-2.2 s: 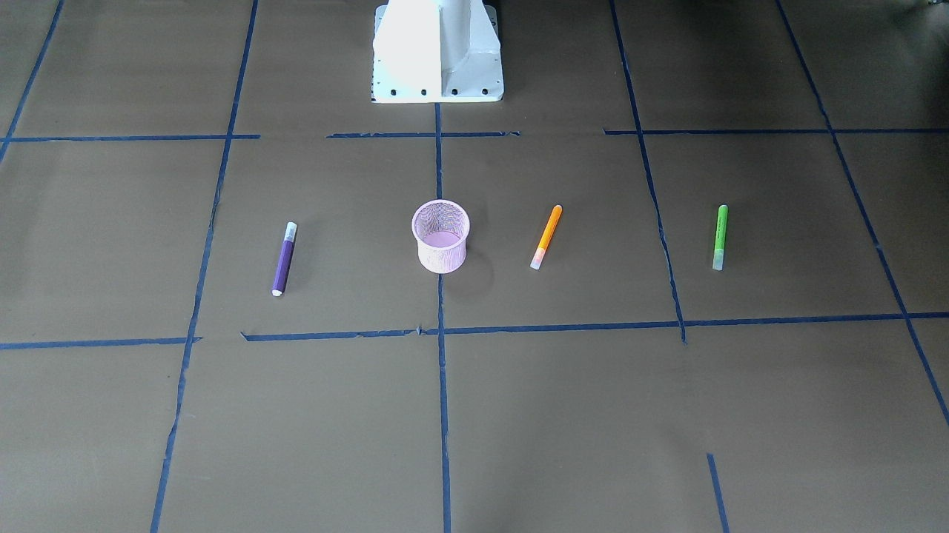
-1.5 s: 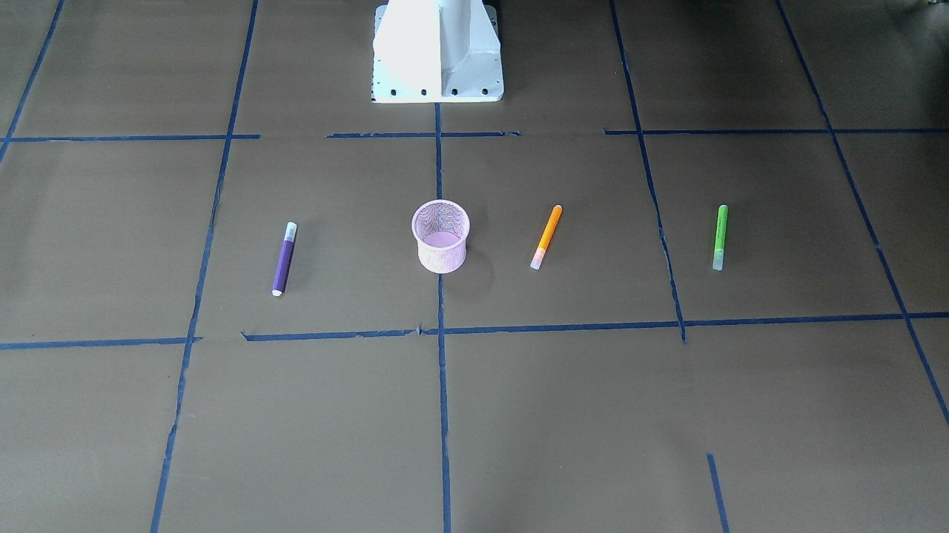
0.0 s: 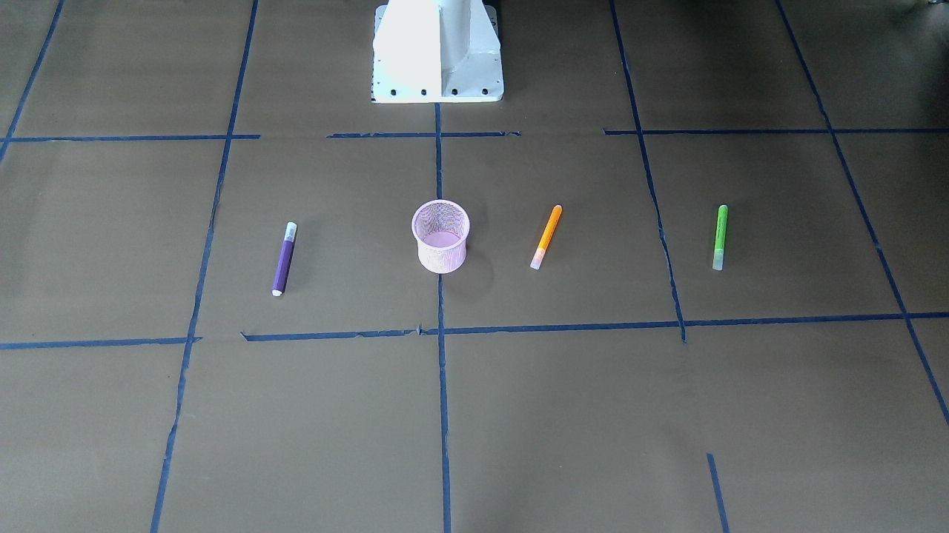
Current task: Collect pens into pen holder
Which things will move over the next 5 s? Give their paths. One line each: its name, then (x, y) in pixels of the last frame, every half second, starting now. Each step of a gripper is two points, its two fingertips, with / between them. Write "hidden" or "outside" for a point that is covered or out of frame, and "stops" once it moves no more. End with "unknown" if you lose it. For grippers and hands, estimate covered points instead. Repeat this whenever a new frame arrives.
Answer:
robot's left gripper: outside (929, 239)/(875, 221) (875, 266)/(819, 240) (821, 266)/(770, 239) (839, 262)/(782, 234) (808, 258)/(753, 233) (771, 255)/(717, 240) (768, 262)/(717, 250) (754, 260)/(704, 249) (747, 259)/(699, 249) (744, 259)/(700, 249)

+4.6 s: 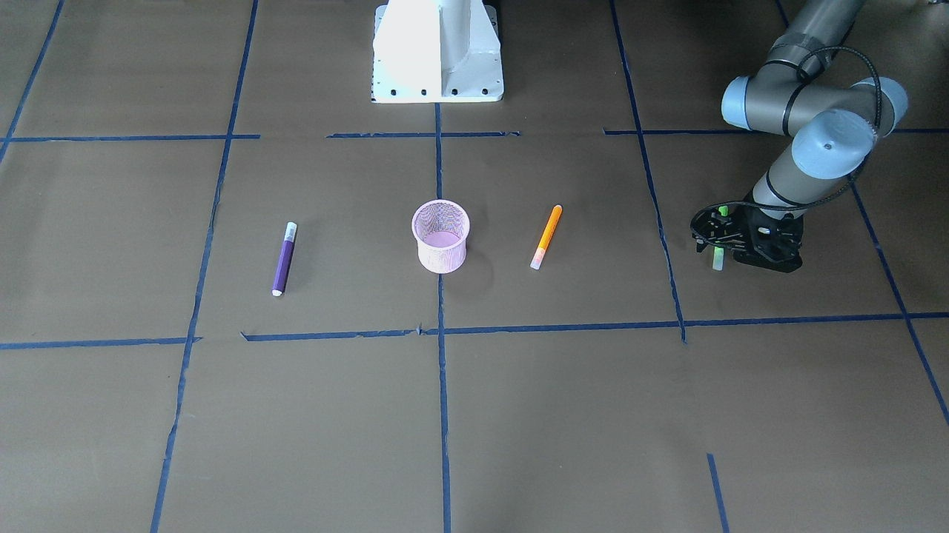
green pen: (721, 237) (721, 237) (721, 237) (714, 239) (705, 242) (695, 246) (636, 252) (579, 246) (527, 231) (474, 215) (460, 216)
robot's left gripper: (747, 260)/(699, 249) (742, 259)/(701, 250) (735, 257)/(706, 251) (724, 255)/(712, 252) (718, 253)/(709, 250) (696, 264)/(686, 260) (633, 277)/(622, 271) (572, 272)/(563, 263) (513, 240)/(505, 230) (475, 214)/(467, 205) (452, 213)/(444, 204)

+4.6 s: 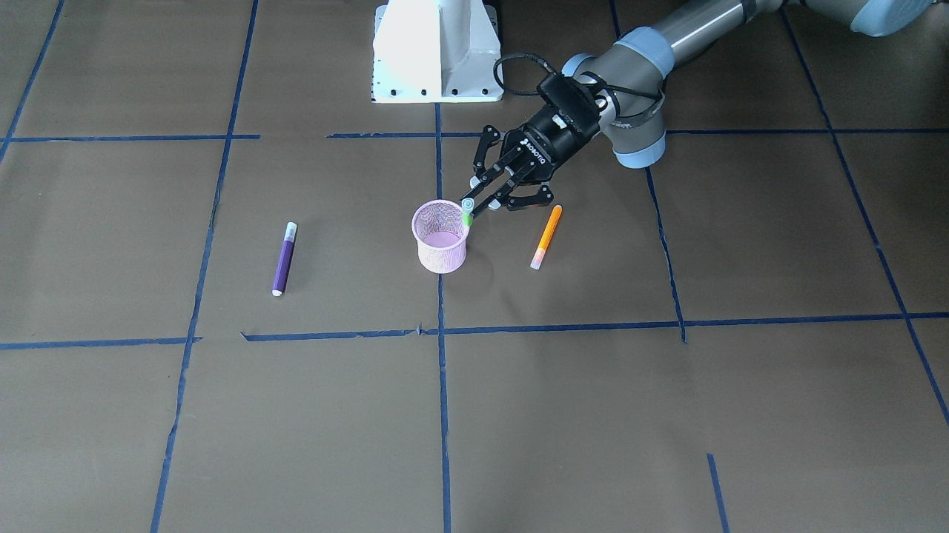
green pen: (467, 213) (459, 216) (451, 219) (443, 222) (437, 226) stops
robot's left gripper: (471, 214)/(463, 205) (451, 213)/(443, 204) (447, 221)/(440, 213) (447, 224)/(432, 208) (456, 228)/(415, 186) (445, 224)/(397, 182) (464, 237)/(412, 197) (512, 243)/(457, 207) (576, 250)/(522, 214) (591, 250)/(538, 214) (593, 250)/(539, 215)

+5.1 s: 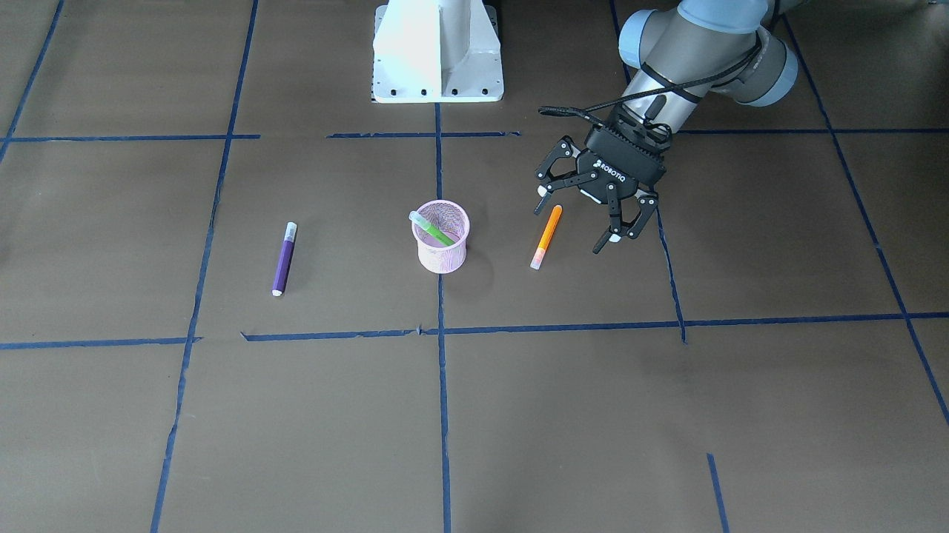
yellow pen: hidden hidden hidden hidden hidden hidden hidden hidden hidden (37, 258) (219, 262)
robot's left gripper: (593, 250)/(539, 215) (595, 250)/(542, 215) (598, 250)/(545, 216) (599, 250)/(546, 216) (600, 250)/(547, 216) (600, 250)/(547, 216) (600, 250)/(547, 216) (599, 249)/(548, 215) (613, 255)/(564, 224) (619, 261)/(570, 234) (615, 260)/(565, 234)
robot's right gripper: outside outside outside outside outside outside outside outside outside outside (213, 288)/(201, 296)

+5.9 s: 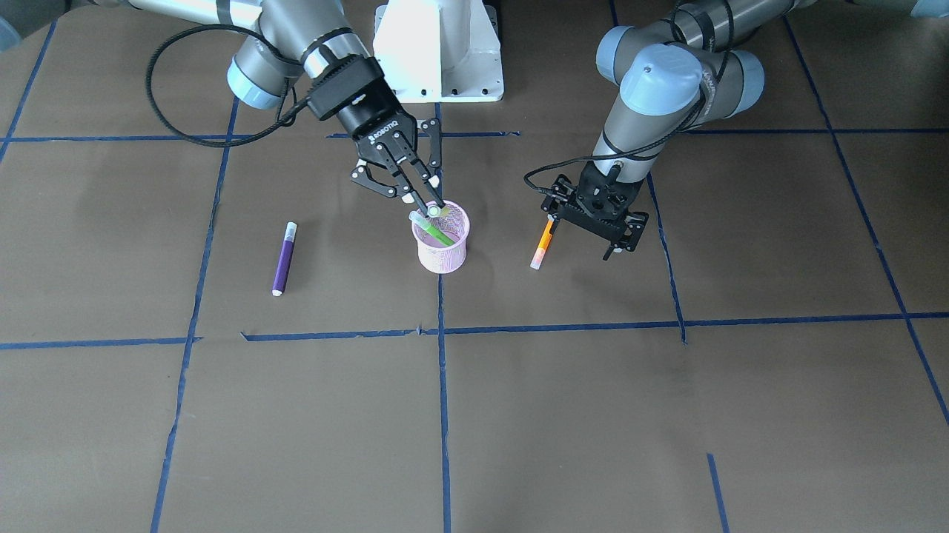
yellow pen: (439, 212) (442, 217) (446, 225) (449, 238) stops
robot's left gripper: (603, 256)/(555, 232) (604, 255)/(556, 231) (605, 255)/(556, 231) (605, 255)/(556, 231) (601, 254)/(552, 230) (587, 251)/(539, 229) (575, 255)/(528, 236) (570, 256)/(523, 239) (569, 257)/(523, 240) (565, 258)/(522, 241) (558, 256)/(524, 243)
robot's right gripper: (444, 209)/(434, 217) (457, 213)/(447, 219) (456, 221)/(446, 226) (468, 213)/(434, 232) (473, 199)/(419, 231) (401, 227)/(339, 246) (327, 236)/(263, 243) (292, 245)/(227, 245) stops

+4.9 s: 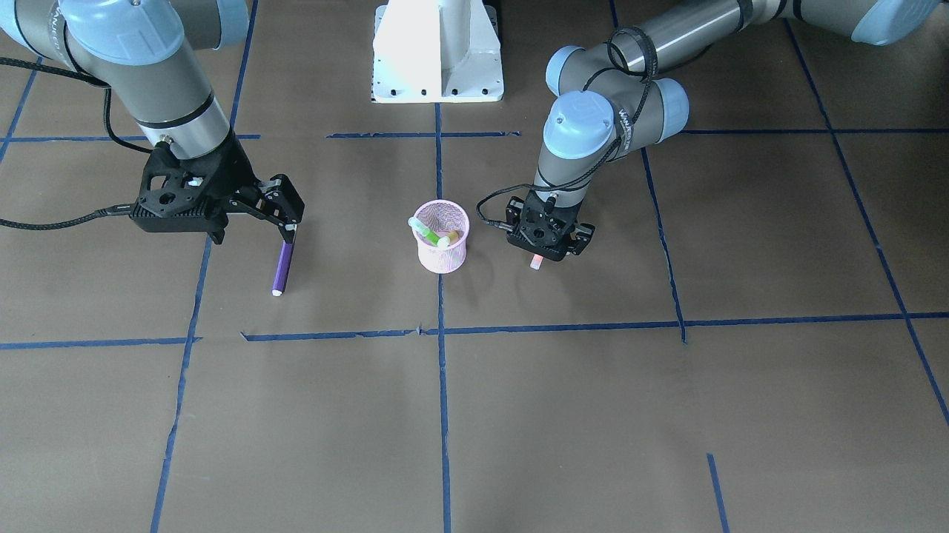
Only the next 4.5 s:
orange pen: (546, 237) (543, 236) (541, 236) (538, 239) (534, 252) (515, 247) (487, 228) (470, 223) (454, 219) (445, 226)
robot's left gripper: (559, 256)/(523, 242) (556, 255)/(525, 243) (549, 253)/(528, 245) (538, 249)/(530, 245) (536, 268)/(527, 264) (514, 269)/(504, 263) (484, 241)/(475, 233) (460, 213)/(452, 204) (446, 218)/(439, 210) (440, 219)/(431, 211)

